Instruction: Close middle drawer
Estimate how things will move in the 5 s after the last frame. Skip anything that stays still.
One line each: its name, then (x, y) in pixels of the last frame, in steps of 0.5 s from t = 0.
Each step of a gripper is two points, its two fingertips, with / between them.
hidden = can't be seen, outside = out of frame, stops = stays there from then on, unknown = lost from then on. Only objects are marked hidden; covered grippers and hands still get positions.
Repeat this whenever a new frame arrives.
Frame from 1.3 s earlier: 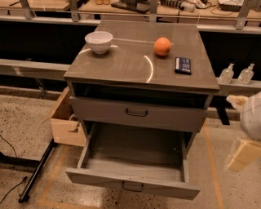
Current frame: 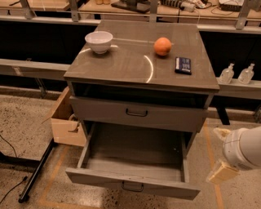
gray drawer with black handle: (134, 159) (134, 159) (134, 159) (134, 159) (134, 159) (134, 159) (134, 159) (134, 159) (134, 158) (135, 154) (135, 152)
robot gripper: (214, 130)/(208, 180) (201, 163)/(198, 184) (191, 184)/(190, 193) (183, 199)/(182, 204) (177, 203)/(177, 206) (173, 200)/(172, 203) (169, 196)/(168, 199) (165, 192)/(165, 195) (162, 188)/(161, 191) (158, 180)/(157, 183) (155, 175)/(154, 178)

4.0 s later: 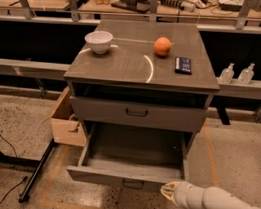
gray drawer with black handle: (134, 158) (135, 154) (135, 152) (135, 150) (135, 147) (136, 144) (136, 142) (137, 139) (137, 138) stops
robot gripper: (162, 188)/(161, 191) (158, 180)/(157, 183) (155, 175)/(154, 178) (152, 170)/(151, 173) (149, 165)/(148, 168) (148, 160)/(147, 163) (149, 156)/(148, 158) (150, 152)/(149, 155) (150, 150)/(149, 152) stops

